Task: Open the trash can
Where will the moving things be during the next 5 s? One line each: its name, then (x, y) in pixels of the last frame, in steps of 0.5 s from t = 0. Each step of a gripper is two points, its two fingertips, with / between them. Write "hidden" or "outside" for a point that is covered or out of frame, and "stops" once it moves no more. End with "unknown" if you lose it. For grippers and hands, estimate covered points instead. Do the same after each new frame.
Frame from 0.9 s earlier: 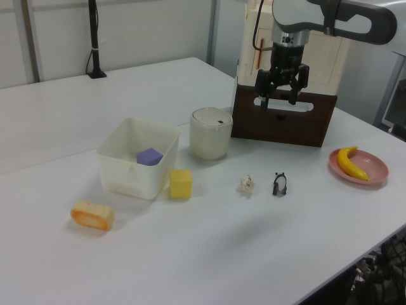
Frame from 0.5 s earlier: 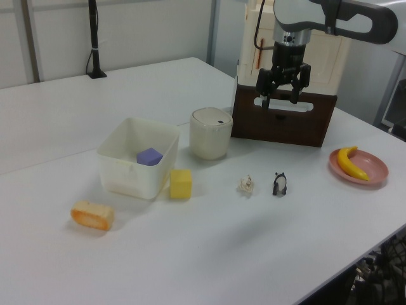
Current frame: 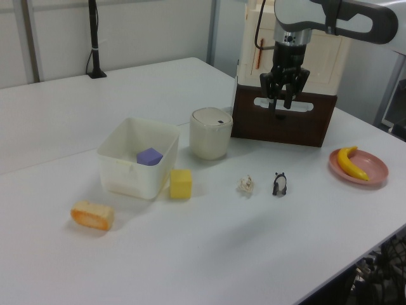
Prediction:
white trash can lid: (211, 116) (211, 116) (211, 116) (211, 116) (211, 116) (211, 117) (210, 113) (207, 102) (206, 98) stops
gripper: (288, 107)/(272, 110) (279, 110)/(279, 110) (261, 105)/(260, 106) (234, 98)/(234, 98) (219, 111)/(218, 111) (217, 119)/(217, 119) (218, 112)/(218, 112) (238, 102)/(237, 102) (265, 97)/(265, 98) (280, 96)/(263, 102) (283, 94)/(259, 101)

